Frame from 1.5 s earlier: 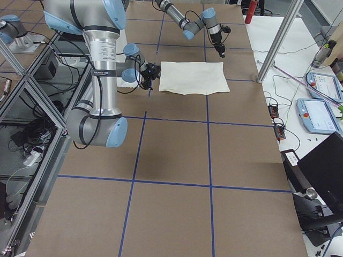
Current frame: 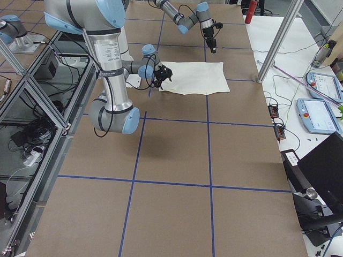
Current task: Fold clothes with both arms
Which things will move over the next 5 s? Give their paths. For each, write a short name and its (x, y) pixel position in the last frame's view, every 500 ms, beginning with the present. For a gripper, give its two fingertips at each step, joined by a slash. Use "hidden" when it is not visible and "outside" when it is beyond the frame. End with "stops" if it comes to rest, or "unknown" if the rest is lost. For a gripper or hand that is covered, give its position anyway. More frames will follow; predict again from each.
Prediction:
robot's left gripper: (213, 53)/(215, 53) (213, 53)/(214, 53) (212, 53)/(214, 53) (212, 53)/(214, 53) (212, 52)/(214, 53) (209, 50)/(211, 50) (196, 51)/(199, 50) (174, 58)/(177, 58) (163, 61)/(166, 62) (159, 62)/(162, 64) (158, 63)/(161, 65)
robot's right gripper: (170, 81)/(162, 89) (170, 82)/(162, 89) (169, 84)/(161, 90) (166, 86)/(164, 87) (168, 83)/(168, 84) (167, 80)/(167, 80) (162, 79)/(162, 79) (160, 80)/(159, 80) stops

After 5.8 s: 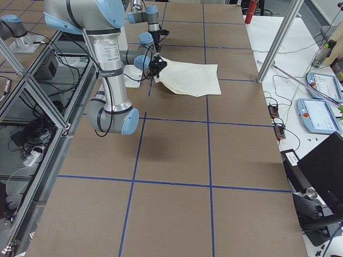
cream cloth garment: (188, 78) (190, 78) (191, 78) (192, 79) (194, 79) (196, 80) (197, 80) (198, 80) stops
robot's left gripper: (158, 59)/(158, 59) (158, 49)/(159, 49) (171, 50)/(172, 49) (178, 52)/(178, 53) (185, 57)/(186, 57) (194, 55)/(194, 56) (200, 56)/(201, 56) (207, 58)/(207, 58) (218, 54)/(221, 54) (217, 50)/(219, 50) (211, 53)/(211, 53)
robot's right gripper: (158, 77)/(158, 78) (160, 70)/(160, 70) (175, 70)/(175, 70) (184, 71)/(184, 71) (189, 74)/(189, 75) (197, 75)/(197, 76) (203, 77)/(203, 77) (205, 80)/(205, 80) (216, 82)/(212, 86) (217, 74)/(209, 82) (209, 78)/(205, 82)

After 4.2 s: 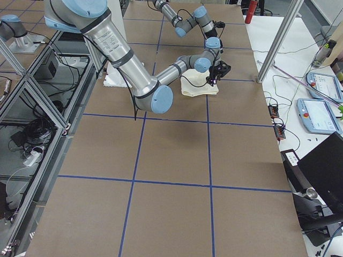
robot's left gripper: (220, 51)/(223, 52) (214, 51)/(216, 51) (209, 55)/(209, 55) (200, 63)/(200, 63) (192, 64)/(193, 64) (185, 65)/(185, 65) (182, 65)/(182, 65) (178, 58)/(178, 58) (178, 60)/(178, 60) (182, 66)/(182, 66) (189, 65)/(189, 65)
robot's right gripper: (219, 79)/(213, 85) (215, 75)/(207, 82) (206, 80)/(205, 81) (206, 82)/(206, 82) (207, 83)/(207, 83) (207, 83)/(207, 83) (207, 83)/(207, 83) (208, 82)/(208, 82) (210, 85)/(210, 86) (213, 85)/(207, 91) (214, 83)/(205, 92)

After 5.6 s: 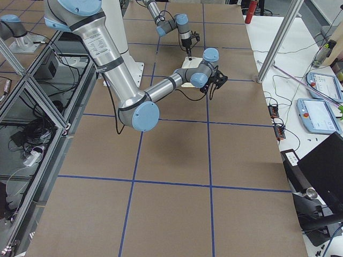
robot's left gripper: (191, 61)/(191, 61) (189, 54)/(189, 54) (189, 38)/(189, 38) (199, 16)/(199, 16) outside/(205, 1) outside outside outside outside stops
robot's right gripper: (214, 84)/(205, 93) (214, 83)/(205, 92) (216, 89)/(207, 98) (217, 112)/(212, 125) (216, 134)/(215, 150) (207, 144)/(207, 162) (202, 146)/(202, 163) (197, 146)/(198, 163) (195, 148)/(195, 164) (193, 147)/(192, 164) (190, 150)/(189, 167)

